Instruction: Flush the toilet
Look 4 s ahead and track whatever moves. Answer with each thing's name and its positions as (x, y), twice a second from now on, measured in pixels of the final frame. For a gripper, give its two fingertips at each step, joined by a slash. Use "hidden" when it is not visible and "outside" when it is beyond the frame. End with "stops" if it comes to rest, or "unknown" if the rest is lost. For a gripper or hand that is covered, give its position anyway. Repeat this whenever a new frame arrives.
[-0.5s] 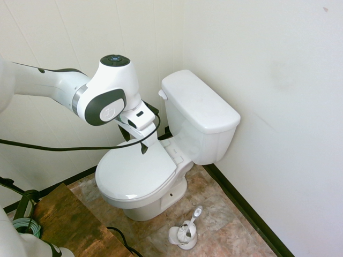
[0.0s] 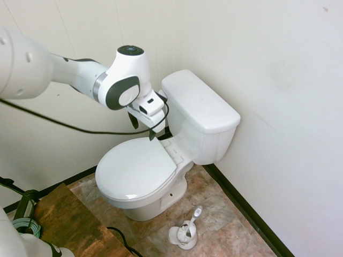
robot gripper: (136, 129)/(151, 141) (143, 113)/(156, 124) (150, 97)/(161, 106) (154, 90)/(163, 98) (158, 90)/(162, 95) (160, 93)/(161, 94) stops

